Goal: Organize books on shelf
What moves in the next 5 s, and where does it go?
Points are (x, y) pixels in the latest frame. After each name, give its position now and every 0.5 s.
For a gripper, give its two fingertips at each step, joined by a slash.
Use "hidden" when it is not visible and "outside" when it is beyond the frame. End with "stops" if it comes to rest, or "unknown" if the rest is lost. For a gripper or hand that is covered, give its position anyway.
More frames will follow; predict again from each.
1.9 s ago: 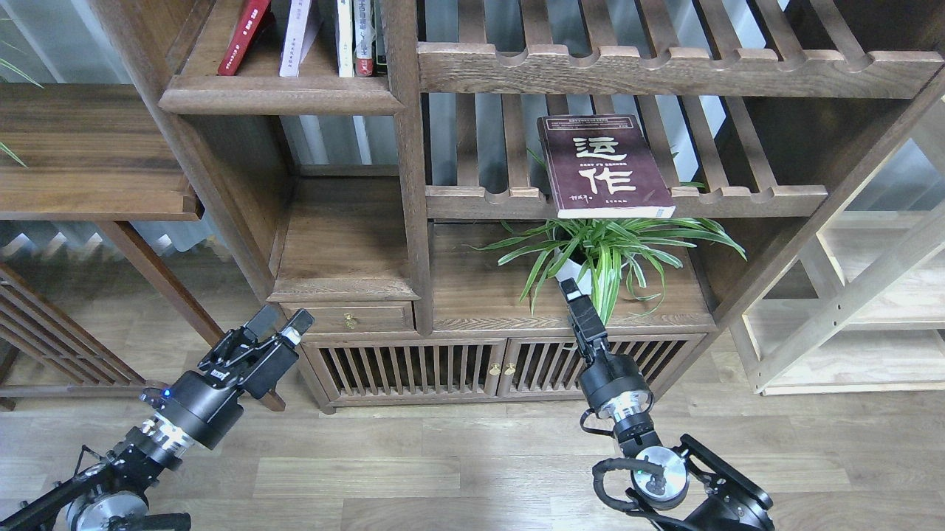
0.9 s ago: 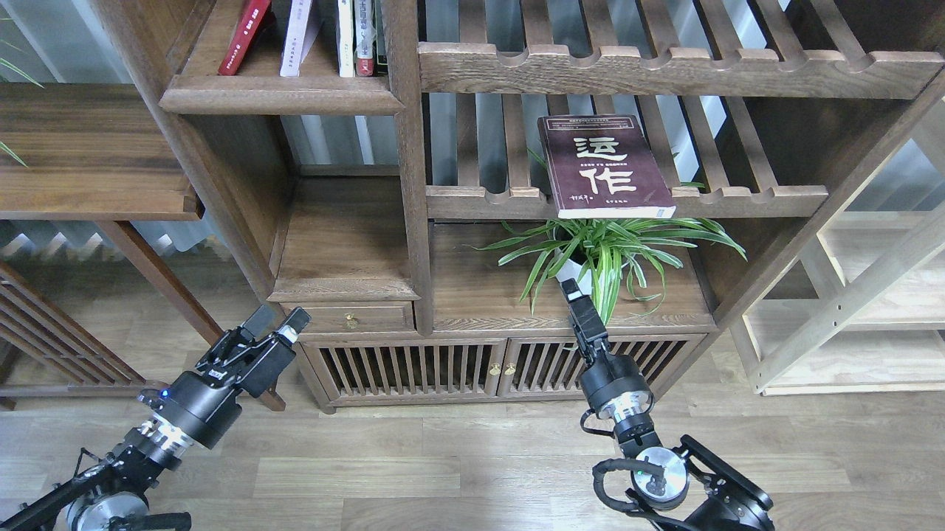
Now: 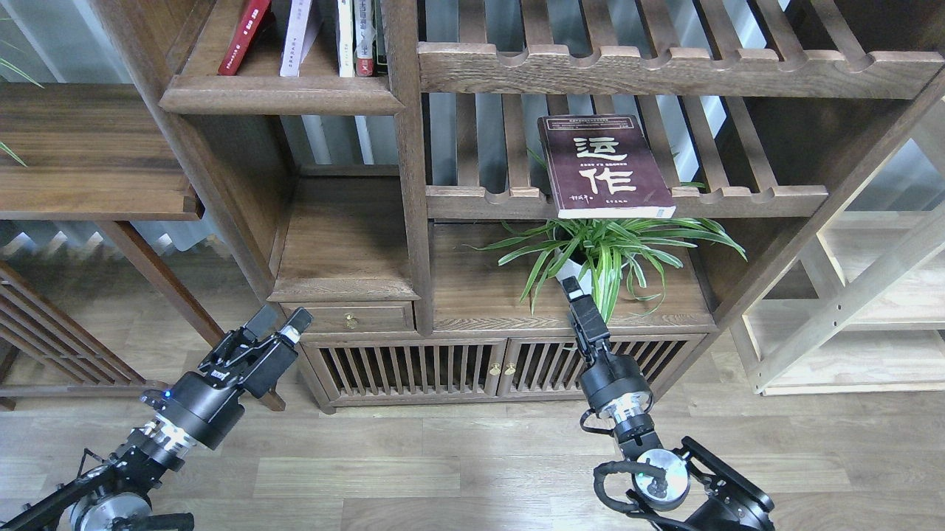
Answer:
robot's right gripper: (603, 289)/(548, 311) (604, 290)/(548, 312) (604, 289)/(549, 312) (604, 289)/(549, 312) (604, 289)/(549, 311) (600, 302)/(546, 325) (598, 306)/(544, 330) (598, 307)/(544, 330) stops

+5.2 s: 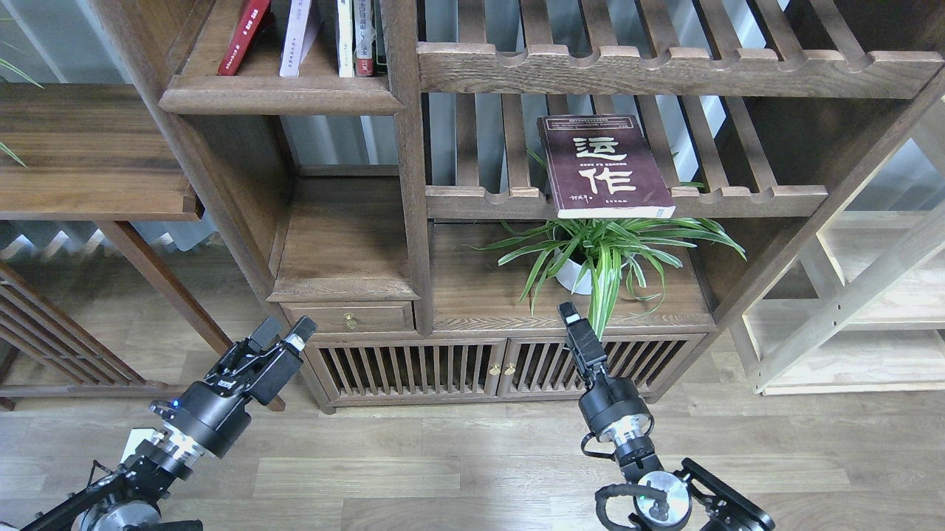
robot's left gripper: (277, 297)/(322, 344) (267, 315)/(311, 361) (253, 321)/(300, 365) (241, 326)/(289, 368) (218, 337)/(269, 378) (203, 346)/(256, 386) (193, 355)/(247, 394) (190, 354)/(245, 392) stops
robot's right gripper: (600, 314)/(546, 337) (609, 253)/(553, 275) (642, 223)/(584, 241) (648, 211)/(590, 230) (655, 208)/(598, 226) (660, 204)/(603, 221) (658, 205)/(601, 223) (661, 196)/(607, 214) (645, 197)/(611, 210) (633, 201)/(613, 209) (628, 208)/(613, 213)

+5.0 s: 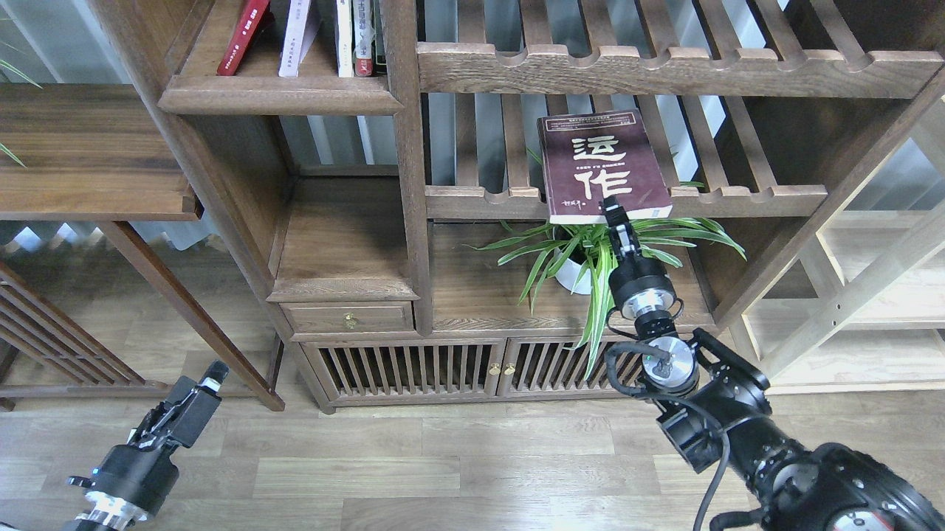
maroon book with white characters: (602, 167) (589, 177) (572, 188) (559, 198) (554, 211) (554, 237) (554, 255) (525, 307) (486, 354) (445, 384) (424, 402)
robot's left gripper: (185, 353)/(241, 391) (188, 353)/(243, 391) (192, 350)/(246, 388) (195, 341)/(249, 381) (207, 342)/(259, 382) (227, 339)/(276, 382) (233, 342)/(281, 384) (258, 359)/(303, 403) (265, 374)/(308, 419) (243, 410)/(294, 449) (281, 421)/(329, 463)
robot's right gripper: (627, 209)/(612, 214) (605, 220)/(591, 225) (589, 226)/(574, 231) (578, 239)/(566, 243) (574, 258)/(563, 262) (567, 297)/(561, 298) (569, 319)/(564, 321) (554, 353)/(549, 355) (503, 392)/(498, 395) (471, 417)/(465, 421) (455, 432)/(449, 437)

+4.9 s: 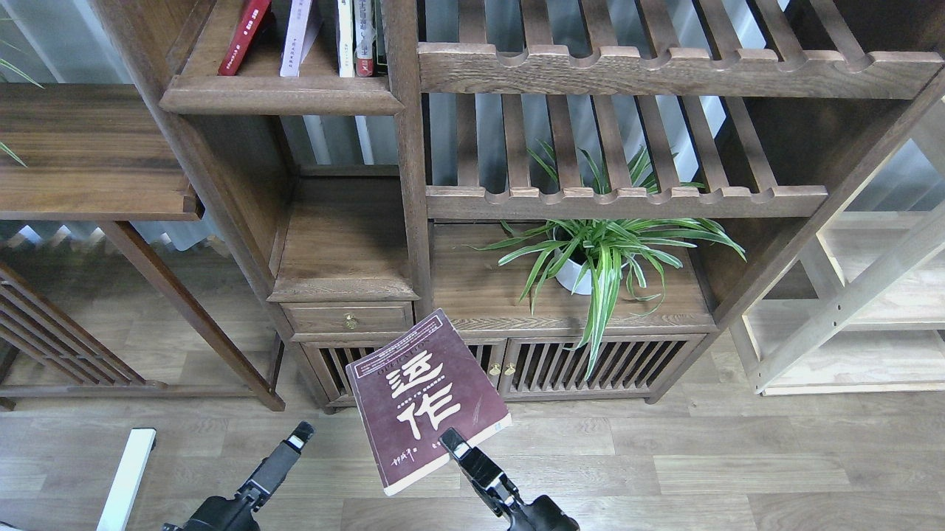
maroon book with white characters: (425, 401) (416, 406) (414, 403) (418, 403) (421, 401) (418, 398) (411, 400) (407, 391) (404, 381) (411, 362) (415, 353)
robot's left gripper: (277, 422)/(326, 463) (304, 419)/(351, 463) (282, 427)/(328, 474) (209, 401)/(251, 446) (234, 380)/(280, 418) (282, 400)/(325, 441) (319, 399)/(367, 436) (333, 410)/(381, 448) (334, 388)/(382, 422) (349, 335)/(396, 369) (353, 339)/(394, 370)
robot's right gripper: (456, 431)/(450, 436) (447, 437)/(441, 443) (445, 432)/(439, 439) (447, 432)/(440, 439) (450, 432)/(443, 439) (449, 426)/(441, 434) (445, 429)/(437, 437) (437, 426)/(429, 433) (435, 414)/(427, 421) (445, 379)/(437, 386) (445, 379)/(437, 386)

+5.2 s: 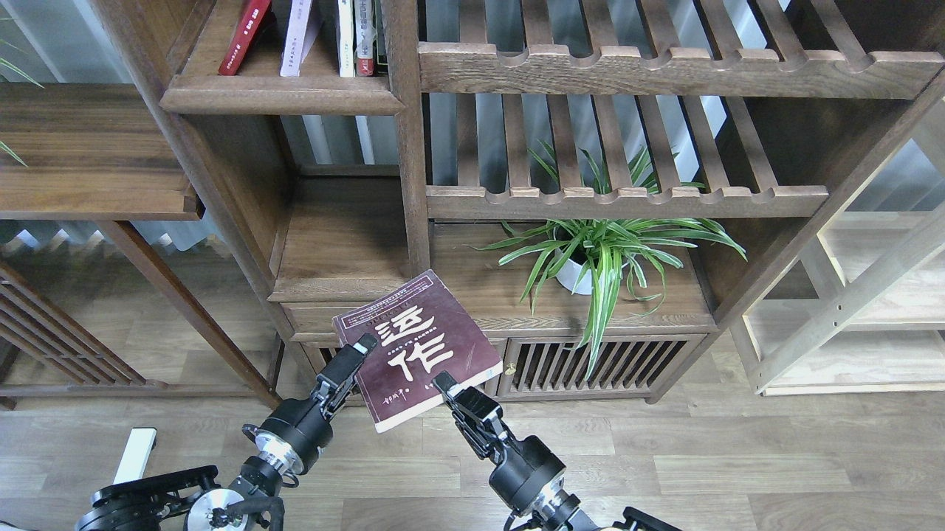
maroon book with white characters: (416, 350) (418, 347) (418, 346) (417, 348) (391, 349) (365, 335) (342, 321) (311, 325) (294, 331) (292, 342) (290, 313)
robot's left gripper: (357, 342)/(392, 368) (371, 344)/(391, 361) (375, 344)/(389, 355) (376, 349)/(384, 356) (357, 346)/(364, 352) (345, 327)/(351, 331) (319, 326)/(321, 328) (277, 323)/(280, 326) (263, 329)/(266, 333) (254, 346)/(256, 350) (272, 312)/(274, 316)
robot's right gripper: (445, 379)/(437, 386) (453, 386)/(445, 393) (456, 387)/(448, 394) (455, 393)/(447, 400) (488, 388)/(465, 407) (515, 398)/(490, 416) (516, 397)/(492, 415) (520, 398)/(496, 415) (525, 398)/(501, 416) stops

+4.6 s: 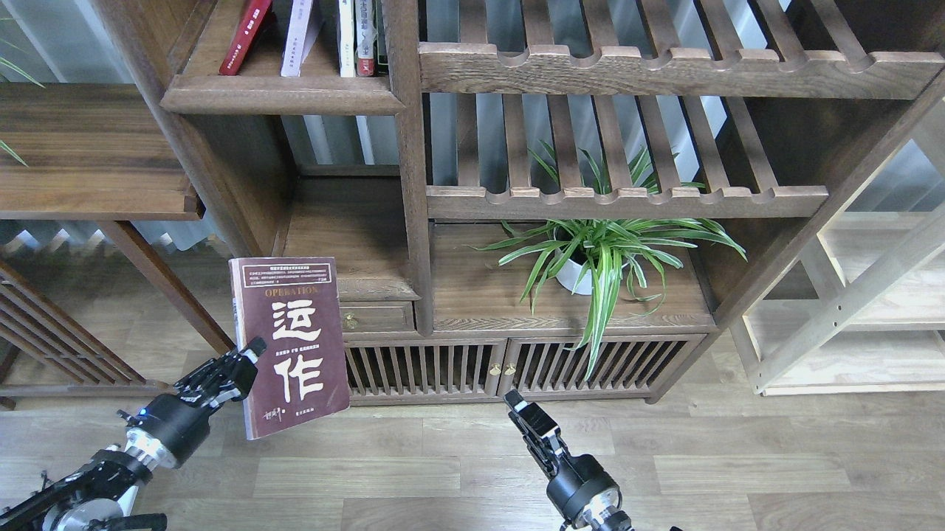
maroon book with white characters: (291, 345) (289, 300) (269, 266) (232, 255) (213, 241) (204, 205) (187, 197) (203, 229) (228, 248) (235, 242) (205, 201)
robot's left gripper: (264, 341)/(267, 345) (256, 299)/(259, 302) (235, 264)/(239, 269) (205, 280)/(210, 286) (174, 245)/(180, 250) (168, 209)/(173, 214) (142, 195)/(147, 201) (155, 226)/(161, 231) (205, 266)/(210, 271) (208, 241)/(213, 246) (179, 206)/(184, 211)

